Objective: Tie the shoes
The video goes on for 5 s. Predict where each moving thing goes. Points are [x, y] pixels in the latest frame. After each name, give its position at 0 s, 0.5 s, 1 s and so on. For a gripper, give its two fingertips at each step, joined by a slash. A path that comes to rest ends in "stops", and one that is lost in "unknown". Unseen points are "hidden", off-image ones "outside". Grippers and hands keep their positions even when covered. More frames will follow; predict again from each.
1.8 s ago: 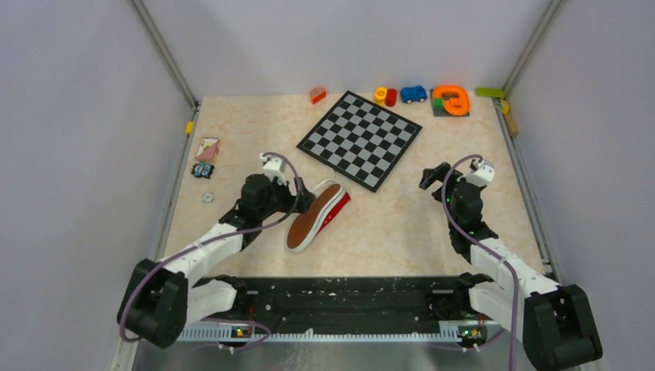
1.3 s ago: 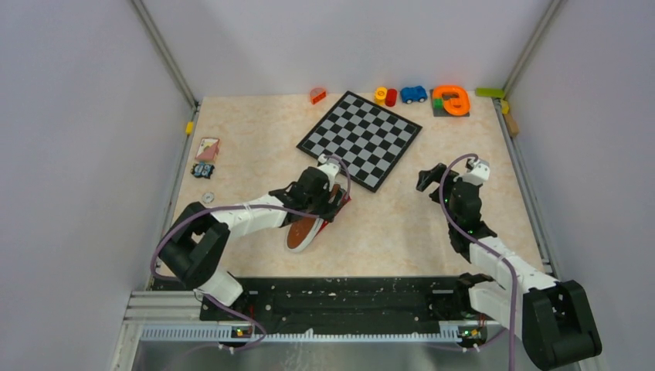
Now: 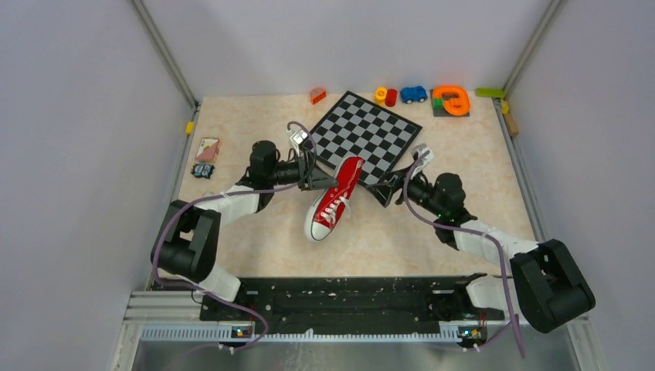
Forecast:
red sneaker with white laces: [335, 198] [338, 191] [342, 176] [339, 160] [339, 180] [342, 203] stops
robot's left gripper: [336, 183]/[338, 182] [342, 172]/[341, 171] [346, 161]/[345, 160] [345, 138]/[344, 137] [338, 161]/[339, 158] [319, 179]/[330, 173] [318, 190]/[329, 195] [335, 178]/[344, 192] [352, 179]/[352, 179] [351, 181]/[351, 181] [354, 186]/[354, 186]
robot's right gripper: [367, 185]/[382, 175] [353, 214]/[359, 191] [344, 213]/[351, 192] [349, 200]/[349, 200] [356, 174]/[357, 174] [347, 183]/[347, 183] [345, 176]/[345, 176] [340, 176]/[340, 176] [337, 178]/[338, 177] [351, 176]/[355, 175] [383, 183]/[387, 182]

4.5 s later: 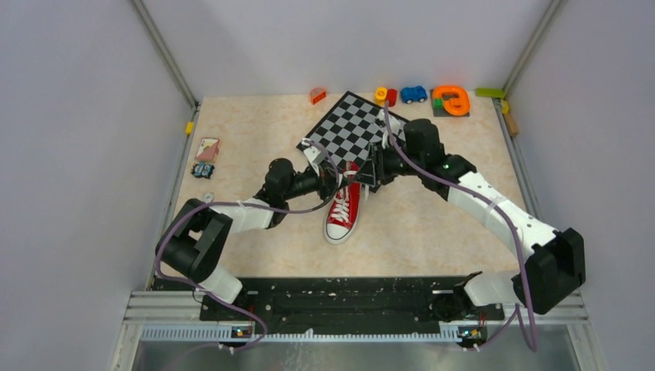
robot's right gripper: [354, 178]/[357, 176] [384, 185]/[389, 184] [371, 199]/[380, 193] [350, 209]/[358, 202] [334, 209]/[342, 199] [339, 197]/[339, 197] [367, 178]/[367, 178] [362, 191]/[366, 189] [355, 215]/[364, 208] [345, 208]/[349, 205] [368, 194]/[368, 194]

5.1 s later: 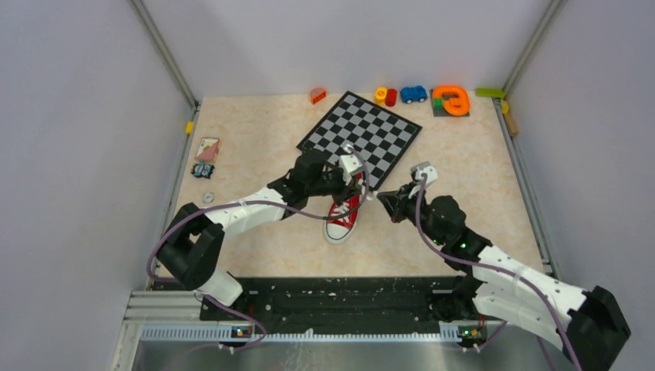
robot's left gripper: [364, 191]/[364, 191] [361, 198]/[363, 202] [351, 193]/[355, 205] [343, 187]/[346, 199] [347, 192]/[349, 203] [348, 200]/[348, 200] stops
robot's right gripper: [379, 193]/[379, 193] [397, 192]/[397, 192] [392, 185]/[392, 185] [375, 172]/[375, 172] [373, 168]/[373, 168] [372, 167]/[372, 167] [363, 166]/[363, 166] [353, 162]/[353, 162] [351, 172]/[351, 172] [356, 183]/[356, 183] [359, 176]/[359, 176]

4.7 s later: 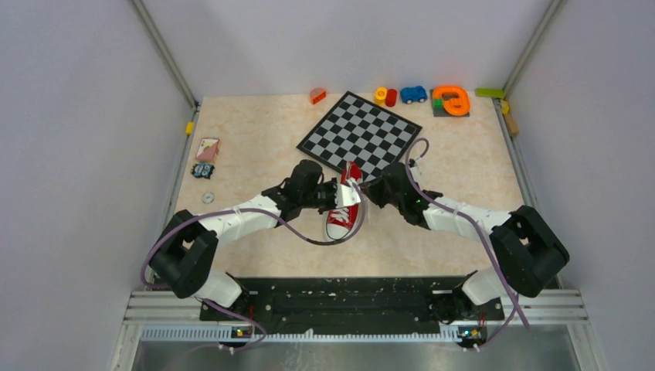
robot's left gripper: [345, 198]/[345, 198] [346, 198]/[346, 198] [345, 198]/[345, 198] [346, 192]/[346, 192] [345, 190]/[345, 190] [345, 191]/[345, 191] [345, 191]/[345, 191] [345, 191]/[345, 191] [344, 192]/[344, 192] [339, 186]/[343, 194] [307, 180]/[329, 195]
robot's right gripper: [361, 185]/[361, 185] [360, 176]/[360, 176] [365, 176]/[370, 176] [357, 198]/[362, 195] [350, 200]/[356, 197] [344, 196]/[353, 192] [346, 194]/[350, 193] [346, 193]/[346, 193] [335, 213]/[335, 213] [346, 205]/[357, 197] [380, 200]/[396, 194]

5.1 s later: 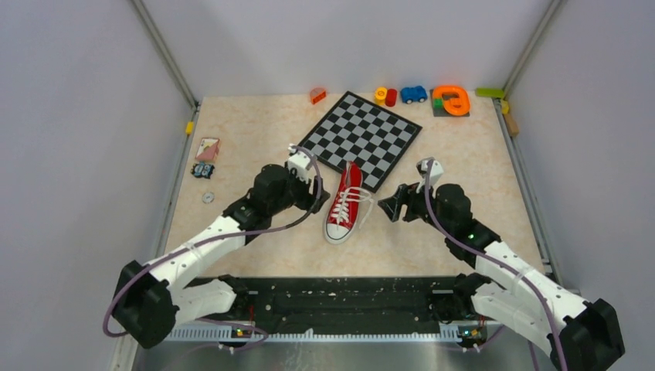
robot's left gripper: [313, 185]/[329, 195] [332, 194]/[345, 200] [338, 197]/[345, 201] [341, 203]/[343, 204] [333, 202]/[333, 202] [318, 187]/[318, 187] [290, 181]/[290, 181] [273, 177]/[273, 177] [281, 184]/[283, 183] [316, 192]/[326, 205] [333, 203]/[335, 212]
robot's right gripper: [380, 201]/[397, 195] [385, 201]/[401, 197] [386, 204]/[402, 200] [384, 205]/[399, 201] [374, 214]/[389, 205] [367, 206]/[375, 198] [366, 192]/[366, 192] [382, 215]/[382, 215] [382, 207]/[389, 206] [377, 201]/[389, 195] [376, 202]/[387, 196]

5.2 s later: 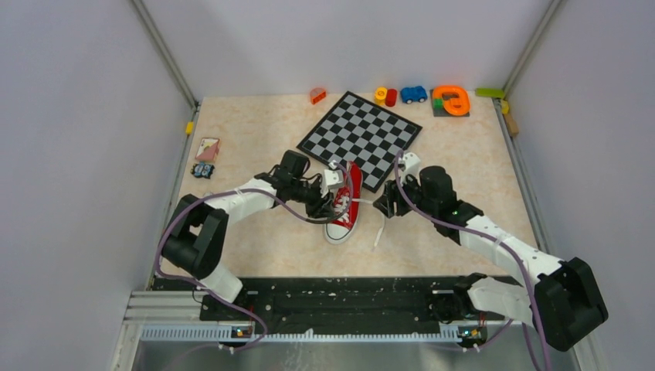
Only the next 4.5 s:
robot's left gripper: [335, 209]/[336, 215] [335, 211]/[335, 211] [330, 197]/[330, 197] [324, 193]/[324, 193] [327, 195]/[333, 206] [332, 204]/[335, 210] [333, 206]/[333, 206] [330, 197]/[330, 197] [329, 196]/[329, 196] [316, 190]/[316, 190]
robot's right gripper: [375, 202]/[386, 196] [374, 203]/[384, 197] [372, 207]/[384, 200] [362, 209]/[373, 201] [362, 205]/[374, 196] [363, 204]/[374, 196] [363, 207]/[373, 199] [357, 204]/[367, 194] [358, 205]/[358, 205] [372, 193]/[372, 193]

